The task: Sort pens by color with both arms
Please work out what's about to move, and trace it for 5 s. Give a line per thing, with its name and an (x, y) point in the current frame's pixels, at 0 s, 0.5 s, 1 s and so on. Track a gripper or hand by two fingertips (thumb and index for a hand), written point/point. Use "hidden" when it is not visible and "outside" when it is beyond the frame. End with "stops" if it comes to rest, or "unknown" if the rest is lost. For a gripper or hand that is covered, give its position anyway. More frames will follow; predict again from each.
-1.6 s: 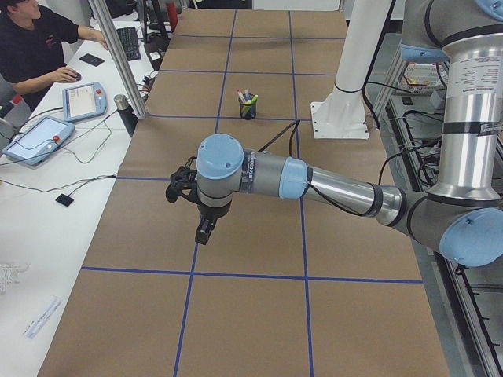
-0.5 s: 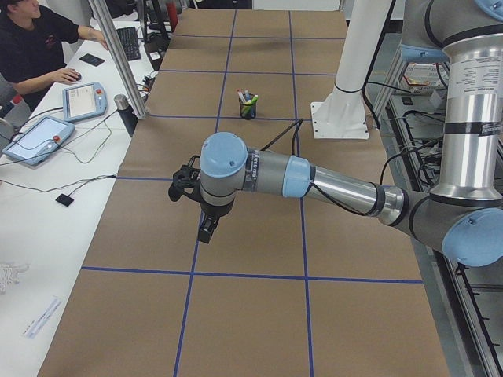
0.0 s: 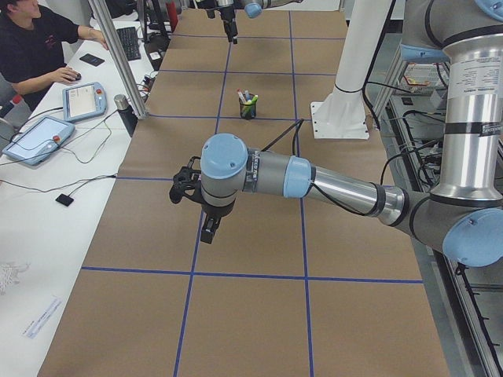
robot's right gripper: (235, 44)/(230, 42) (243, 57)/(237, 56) (245, 68)/(241, 66) (245, 81)/(243, 78) (245, 85)/(244, 82) (246, 90)/(246, 87) (248, 92)/(248, 89) (247, 93)/(247, 91) stops

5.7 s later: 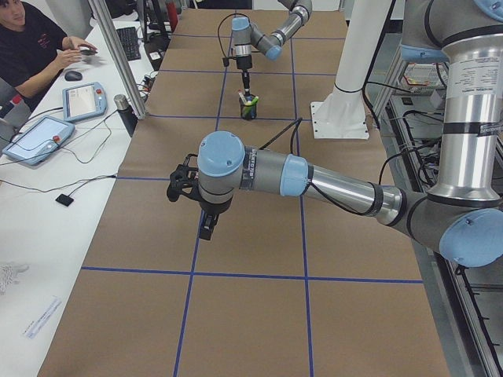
blue marker: (248, 104) (248, 104) (248, 104) (248, 104) (248, 104) (248, 102) (246, 90) (244, 78) (232, 69) (216, 69) (207, 72)
black smartphone: (86, 52) (89, 48) (92, 45) stops
hand on the left: (78, 51)/(82, 54) (82, 50)/(87, 53) (86, 49)/(92, 52) stops
hand on the right: (83, 47)/(96, 50) (88, 44)/(97, 48) (92, 40)/(98, 46) stops
robot's left gripper: (207, 233)/(217, 204) (207, 233)/(217, 204) (207, 233)/(217, 204) (208, 233)/(217, 204) (208, 234)/(217, 205) (208, 234)/(217, 205) (208, 234)/(217, 205) (207, 233)/(217, 204) (207, 223)/(215, 194) (202, 191)/(206, 163) (199, 155)/(199, 127)
robot's right gripper: (248, 97)/(247, 96) (248, 97)/(248, 96) (248, 96)/(248, 95) (248, 96)/(248, 94) (248, 96)/(248, 95) (248, 96)/(248, 95) (249, 87)/(249, 86) (247, 70)/(247, 70) (229, 54)/(229, 54) (213, 58)/(213, 58) (212, 72)/(212, 71)

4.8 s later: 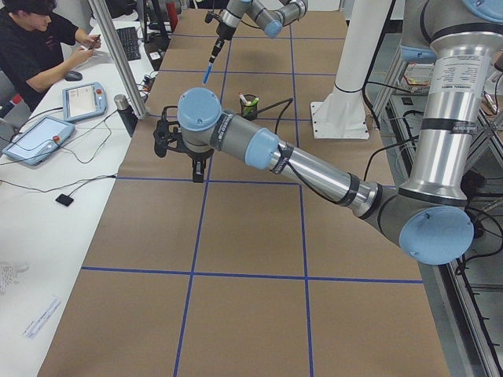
blue marker: (207, 72) hidden hidden hidden hidden (216, 106) stops
robot's left gripper: (198, 171)/(200, 142) (197, 144)/(197, 118) (192, 131)/(191, 104) (192, 127)/(189, 101) (190, 123)/(188, 98) (195, 110)/(194, 88) (207, 101)/(208, 82) (212, 83)/(215, 67) (219, 84)/(225, 70) (231, 94)/(237, 83) (233, 97)/(239, 89)
robot's right gripper: (211, 65)/(211, 64) (213, 78)/(214, 77) (213, 83)/(213, 82) (212, 87)/(213, 85) (215, 89)/(216, 81) (211, 77)/(212, 69) (209, 64)/(209, 57) (207, 59)/(207, 52) (205, 55)/(205, 48) stops

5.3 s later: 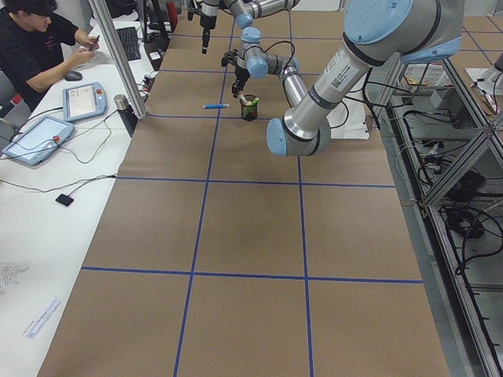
white marker with red cap: (247, 104) (247, 104) (248, 104) (247, 96) (239, 87) (226, 78) (218, 85) (211, 91) (214, 96) (219, 100) (221, 101)
robot's left gripper: (235, 98)/(241, 91) (238, 99)/(243, 94) (240, 98)/(242, 95) (240, 91)/(242, 89) (232, 76)/(234, 74) (215, 69)/(217, 67) (201, 80)/(202, 78) (201, 85)/(202, 83) (207, 90)/(207, 88) (209, 96)/(209, 94) (211, 98)/(211, 96)

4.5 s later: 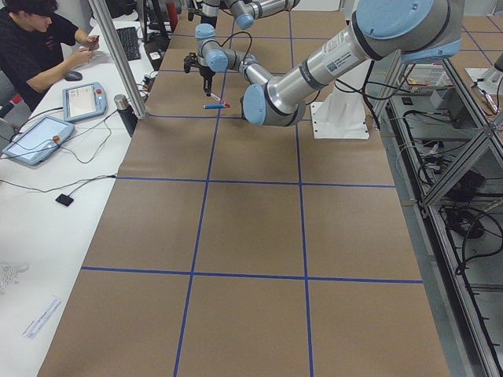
white marker with red cap: (219, 100) (221, 101) (219, 107) (218, 111) stops
robot's left gripper: (209, 96)/(209, 94) (211, 98)/(211, 96) (213, 98)/(214, 94) (212, 97)/(214, 89) (209, 106)/(212, 96) (208, 120)/(212, 109) (207, 128)/(211, 116) (207, 133)/(211, 121) stops
robot's right gripper: (204, 55)/(205, 49) (205, 56)/(205, 49) (205, 56)/(205, 49) (206, 59)/(208, 53) (216, 65)/(219, 58) (235, 78)/(238, 70) (251, 93)/(252, 84) (254, 102)/(254, 92) (253, 105)/(253, 96) stops

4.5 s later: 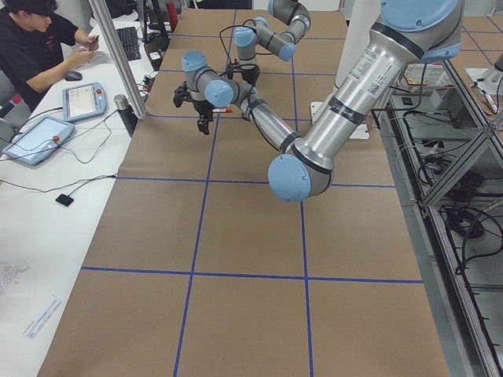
green highlighter: hidden hidden hidden hidden hidden hidden hidden (255, 88) (236, 85) (223, 84) hidden
robot's right gripper: (254, 104)/(254, 96) (254, 104)/(254, 97) (255, 103)/(255, 99) (256, 104)/(256, 99) (257, 103)/(257, 100) (258, 102)/(258, 99) (265, 88)/(264, 86) (268, 73)/(268, 71) (244, 73)/(244, 71) (218, 85)/(218, 83) (209, 95)/(209, 93)

